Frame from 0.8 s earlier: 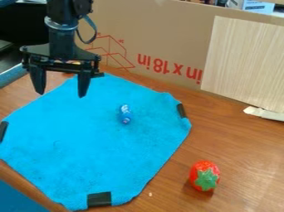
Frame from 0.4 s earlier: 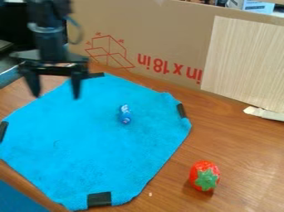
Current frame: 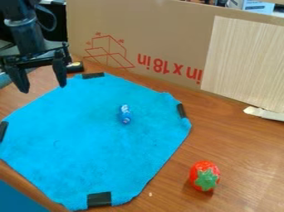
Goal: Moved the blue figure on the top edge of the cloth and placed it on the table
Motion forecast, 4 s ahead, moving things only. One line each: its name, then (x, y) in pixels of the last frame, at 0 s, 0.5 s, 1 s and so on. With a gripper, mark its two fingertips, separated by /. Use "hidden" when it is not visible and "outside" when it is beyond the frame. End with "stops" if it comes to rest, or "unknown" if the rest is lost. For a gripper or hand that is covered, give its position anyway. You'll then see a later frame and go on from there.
small blue figure: (125, 114) (125, 114) (125, 114) (125, 114) (122, 115) (121, 113) (153, 114) (193, 116) (232, 118)
black robot gripper: (26, 93)/(63, 87) (65, 103)/(100, 96) (91, 110)/(124, 105) (104, 116)/(134, 113) (110, 118)/(130, 116) (114, 116)/(128, 115) (146, 117)/(160, 116) (185, 119)/(199, 118) (224, 121)/(239, 120)

